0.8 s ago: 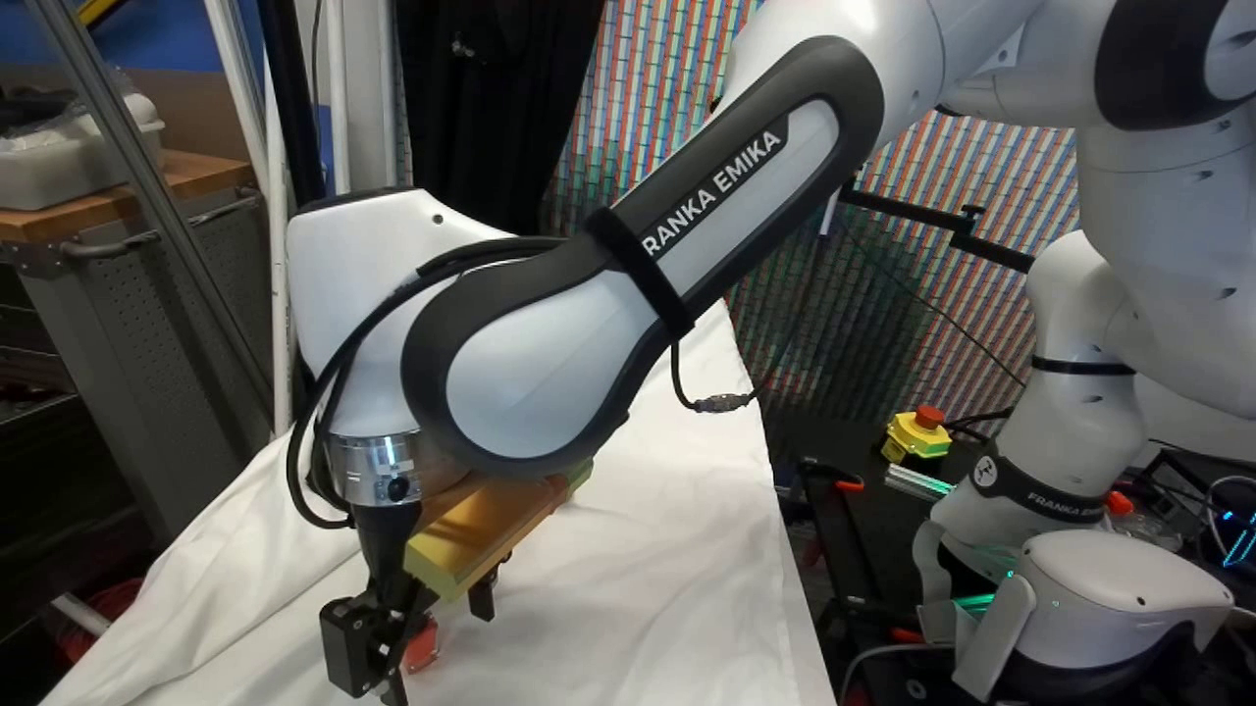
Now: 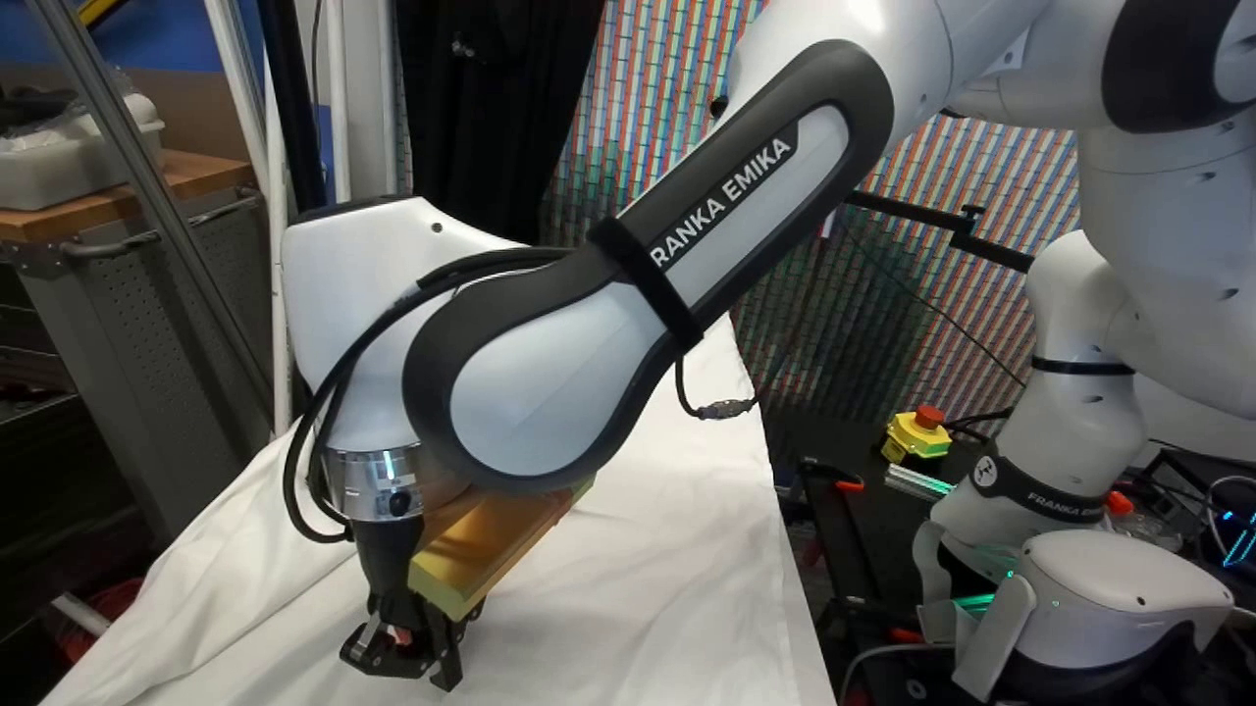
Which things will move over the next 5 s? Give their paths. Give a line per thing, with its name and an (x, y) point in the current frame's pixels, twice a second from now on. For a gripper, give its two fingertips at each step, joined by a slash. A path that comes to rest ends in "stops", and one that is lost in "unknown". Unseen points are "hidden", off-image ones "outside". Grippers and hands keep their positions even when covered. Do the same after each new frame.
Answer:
red nail polish bottle: (416, 635) (416, 635) (416, 635) (416, 635) (416, 635) (416, 635) (416, 635) (416, 635) (417, 635) (425, 632) (448, 595)
gripper: (455, 668)/(440, 685) (455, 675)/(445, 688) (465, 652)/outside (472, 620)/outside (462, 605)/(380, 702) (458, 592)/(376, 683) (461, 601)/(382, 692) (460, 604)/(382, 694) (453, 618)/(395, 684) (445, 632)/(412, 672) (473, 598)/(444, 636)

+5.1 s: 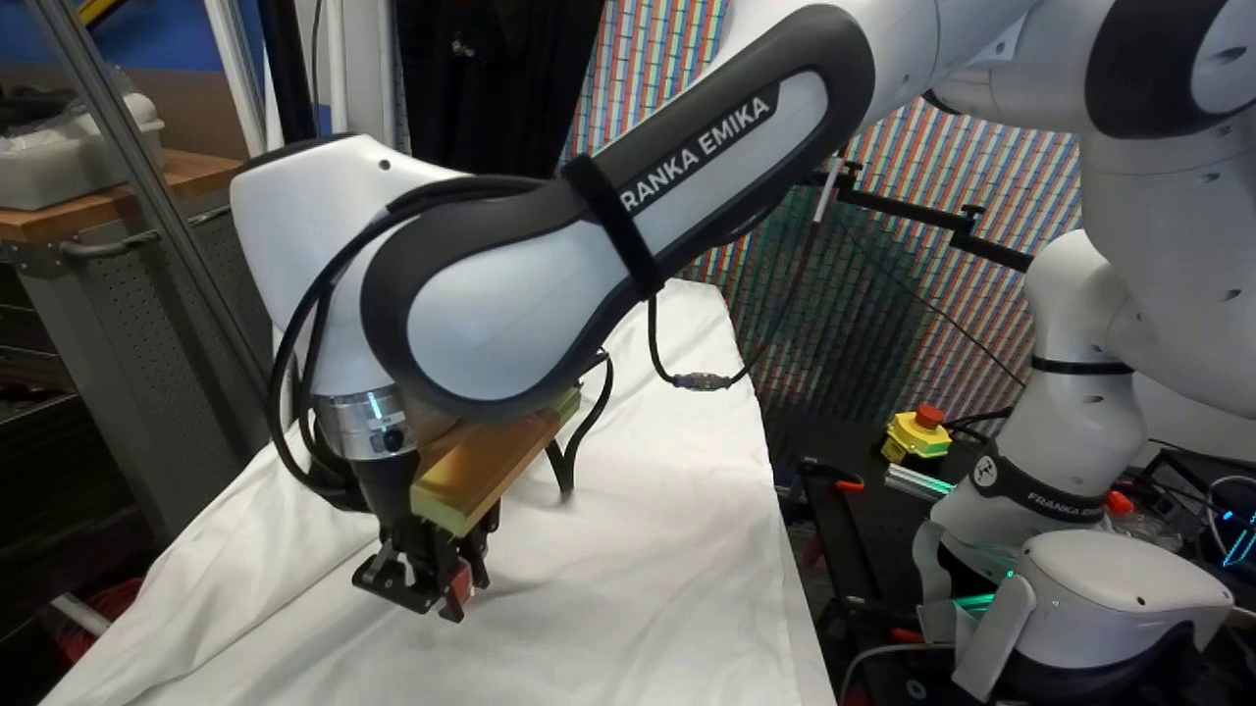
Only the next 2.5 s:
red nail polish bottle: (457, 578) (484, 458) (500, 351) (496, 372) (493, 384) (493, 384)
gripper: (480, 576)/(452, 612) (504, 463)/(477, 491) (516, 357)/(491, 377) (508, 317)/(483, 332) (510, 306)/(459, 337) (573, 304)/(539, 347)

